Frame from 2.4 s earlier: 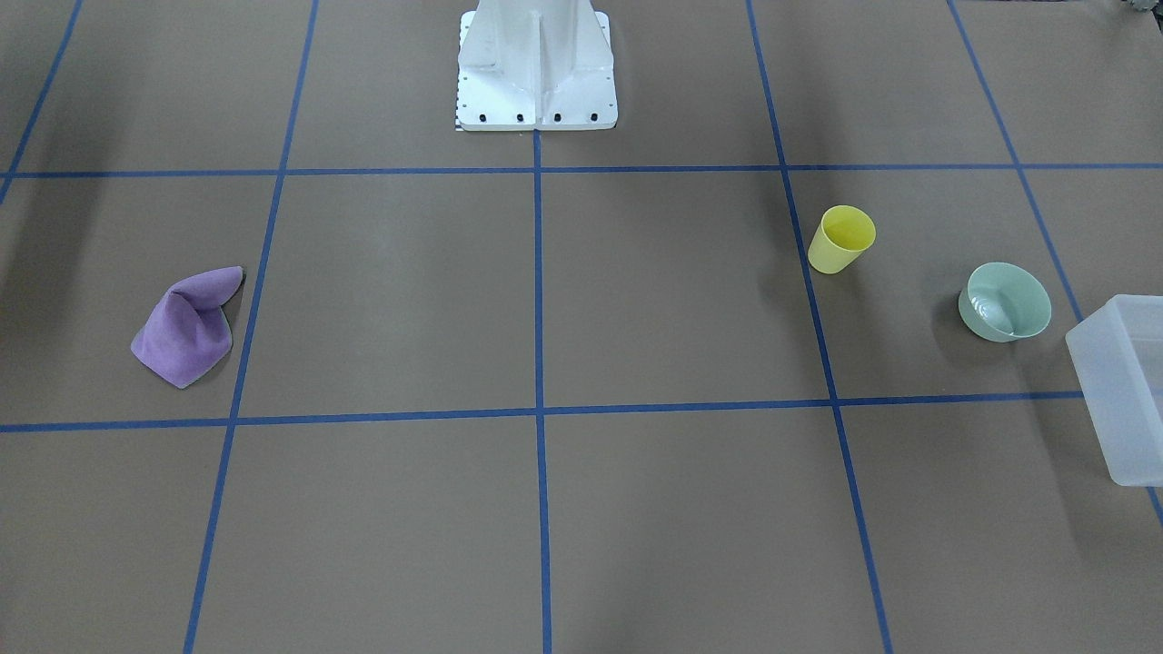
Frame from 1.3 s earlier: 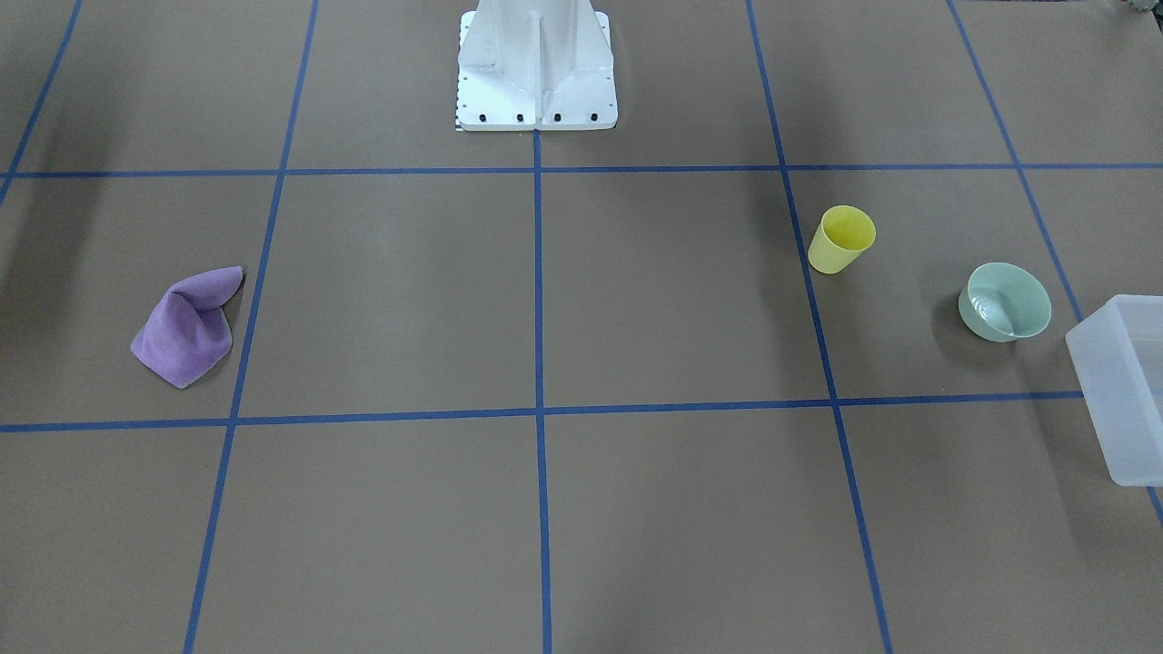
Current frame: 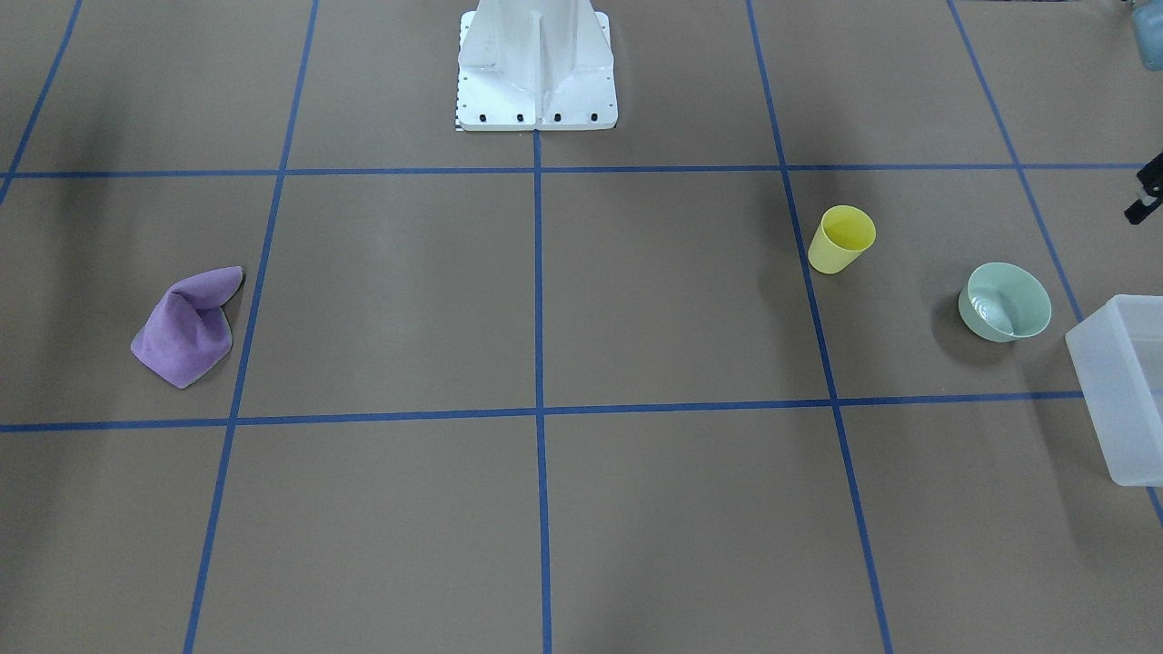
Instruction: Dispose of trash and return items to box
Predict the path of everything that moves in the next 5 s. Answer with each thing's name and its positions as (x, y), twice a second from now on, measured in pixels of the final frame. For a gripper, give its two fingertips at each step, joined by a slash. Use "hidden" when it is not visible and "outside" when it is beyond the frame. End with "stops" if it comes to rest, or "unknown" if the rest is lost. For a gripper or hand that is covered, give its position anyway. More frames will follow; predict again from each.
pale green bowl: (1005, 302) (1005, 302) (1005, 302) (1003, 303) (995, 308) (987, 313) (1040, 317) (1118, 321) (1158, 323) hidden hidden
robot's left gripper: outside/(1135, 220) (1122, 258)/(1060, 251) (1070, 278)/(1014, 274) (1018, 297)/(968, 293) (989, 315)/(959, 312) (965, 308)/(964, 308) (965, 274)/(963, 274) (1079, 281)/(1078, 281) outside outside outside

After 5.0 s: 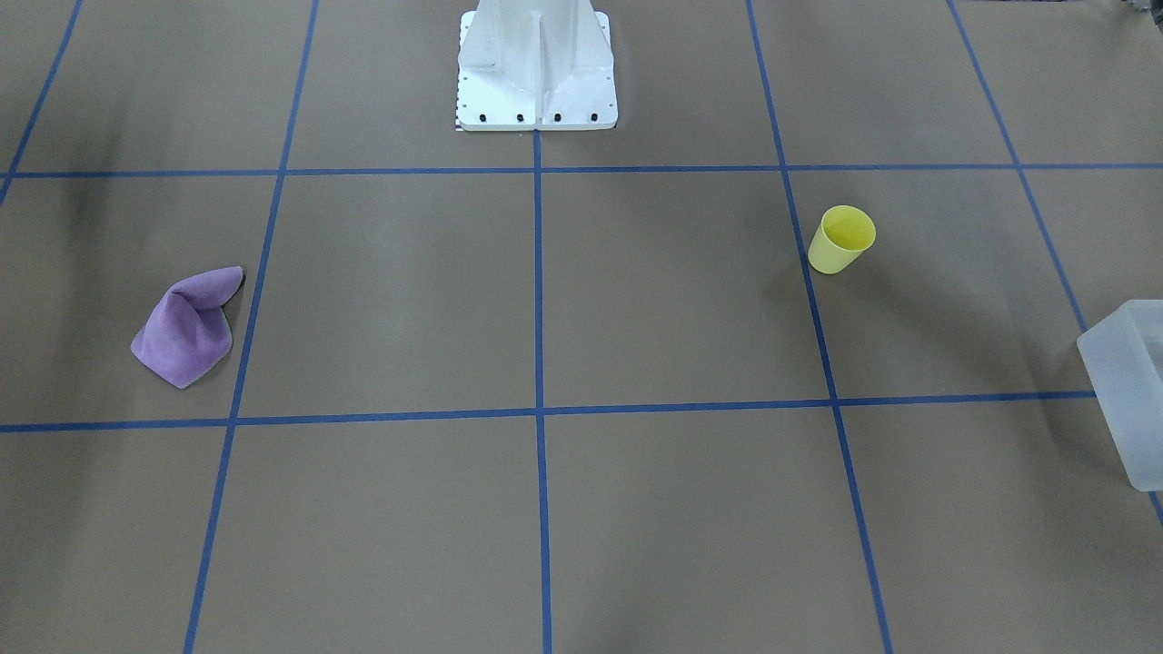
robot's left gripper: outside outside outside outside/(1136, 260) (1023, 263)/(957, 257) (934, 253)/(875, 246) (906, 239)/(856, 230) (868, 240)/(857, 238) (916, 234)/(915, 233) (1117, 272)/(1115, 271) outside

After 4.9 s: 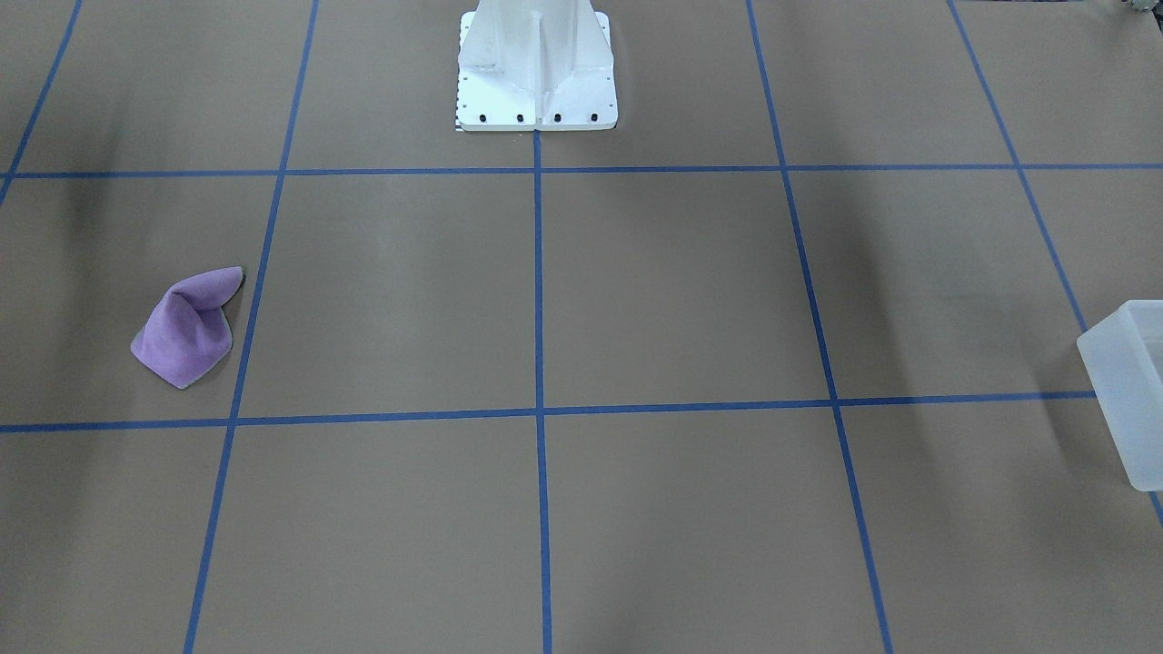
purple cloth: (187, 327) (187, 327) (187, 327) (187, 327) (187, 327) (187, 327) (187, 327) (188, 325) (191, 317) (104, 275) (4, 231)
robot's right gripper: outside outside outside outside outside (129, 259)/(52, 263) (216, 290)/(148, 288) (201, 307)/(167, 305) (176, 299)/(174, 299) (27, 253)/(24, 253) outside

